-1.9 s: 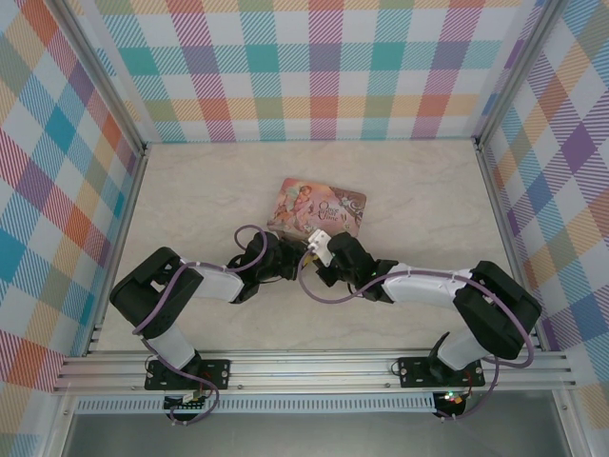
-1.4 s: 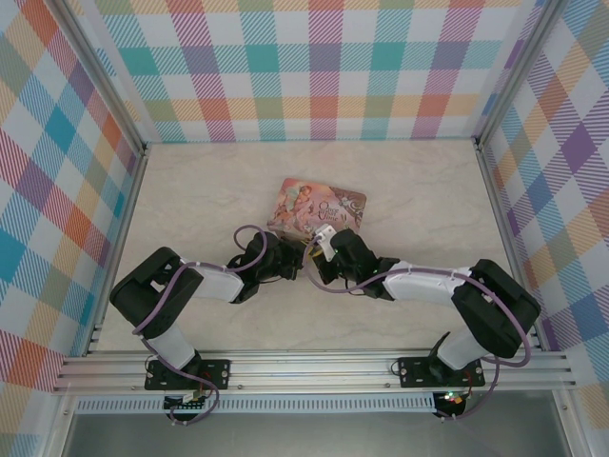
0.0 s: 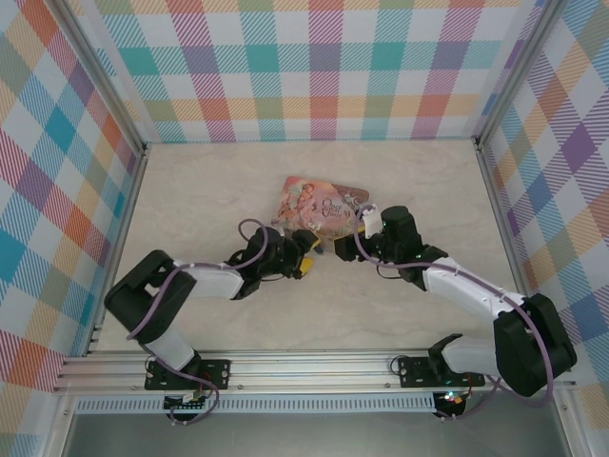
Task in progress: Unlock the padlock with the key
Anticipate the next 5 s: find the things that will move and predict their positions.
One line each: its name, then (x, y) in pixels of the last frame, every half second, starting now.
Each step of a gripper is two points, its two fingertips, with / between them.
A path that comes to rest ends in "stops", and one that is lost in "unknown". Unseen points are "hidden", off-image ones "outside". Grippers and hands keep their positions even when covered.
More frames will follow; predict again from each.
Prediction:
robot's left gripper: (312, 260)/(319, 241) (254, 225)/(268, 201) (270, 217)/(287, 198) (276, 223)/(294, 205) (262, 233)/(283, 215) (274, 209)/(295, 192) (293, 201)/(314, 184) (294, 204)/(315, 187) (294, 204)/(315, 186) (292, 206)/(312, 189) (295, 215)/(315, 197)
robot's right gripper: (335, 241)/(353, 234) (356, 226)/(382, 226) (349, 216)/(372, 223) (338, 204)/(359, 209) (343, 200)/(367, 199) (341, 266)/(356, 259) (329, 265)/(340, 257) (324, 257)/(332, 251) (325, 255)/(327, 253) (331, 250)/(332, 249) (342, 245)/(343, 244)

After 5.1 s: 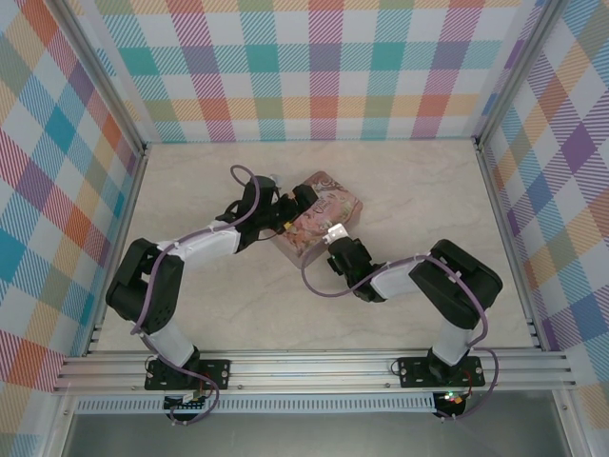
pink illustrated tin box: (312, 219) (304, 222) (303, 223) (302, 225) (301, 228) (301, 229) (301, 229) (300, 229) (299, 229) (292, 229) (288, 230)
small metal key: hidden hidden hidden hidden hidden (333, 254) (333, 254) (332, 252) (331, 250) (327, 247) (325, 244)
robot's left gripper: (296, 217)/(316, 199) (294, 224)/(314, 205) (307, 222)/(328, 205) (310, 228)/(329, 211) stops
robot's right gripper: (343, 244)/(345, 243) (339, 243)/(341, 243) (333, 245)/(334, 245) (333, 244)/(335, 243) (333, 253)/(342, 249) (339, 258)/(347, 254) (330, 253)/(336, 250) (330, 250)/(333, 249) (331, 248)/(332, 247) (329, 242)/(329, 242) (327, 238)/(327, 238)

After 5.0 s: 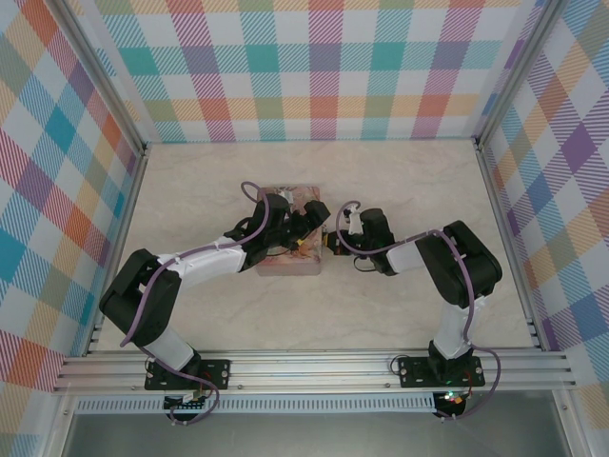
small blue padlock: (324, 235) (324, 232) hidden hidden (324, 237) (325, 238) (325, 237) (325, 234) (328, 228) (342, 223) (355, 217)
small metal key: (325, 244) hidden hidden hidden hidden hidden hidden hidden hidden hidden (359, 226)
robot's left gripper: (310, 232)/(328, 215) (310, 232)/(328, 214) (310, 232)/(328, 214) (308, 235)/(327, 216) (279, 236)/(298, 215) (243, 242)/(268, 224) (251, 233)/(275, 222) (256, 219)/(280, 216) (255, 216)/(279, 214) (254, 214)/(279, 213) (248, 214)/(277, 212)
robot's right gripper: (327, 238)/(327, 238) (325, 232)/(326, 232) (325, 231)/(326, 231) (323, 229)/(323, 229) (325, 234)/(325, 234) (326, 235)/(326, 235) (325, 238)/(325, 238) (327, 238)/(328, 238) (326, 231)/(326, 232) (327, 224)/(327, 224) (348, 223)/(348, 223)

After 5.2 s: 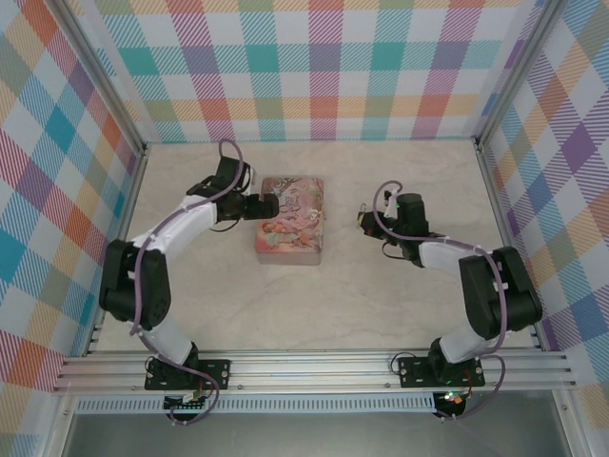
pink illustrated tin box: (290, 220) (290, 220) (286, 218) (277, 214) (268, 210) stops
small blue padlock: (361, 215) (384, 215) (391, 221) (372, 237) (346, 256) (342, 261) (340, 266) stops
small metal key: (359, 226) (381, 226) (388, 232) (371, 247) (345, 265) (339, 269) (334, 273) stops
robot's left gripper: (242, 211)/(273, 209) (304, 226)/(332, 229) (336, 256)/(363, 256) (301, 252)/(331, 249) (277, 238)/(306, 231) (264, 230)/(292, 222) (226, 220)/(256, 208) (177, 228)/(208, 211) (172, 249)/(204, 235) (185, 243)/(217, 235) (195, 228)/(226, 226)
robot's right gripper: (362, 219)/(363, 219) (387, 218)/(388, 218) (393, 227)/(393, 227) (382, 235)/(382, 235) (343, 265)/(343, 266) (341, 267)/(346, 270) (361, 245)/(374, 250) (412, 212)/(440, 224) (421, 230)/(452, 238) (411, 223)/(440, 225) (401, 223)/(430, 222)

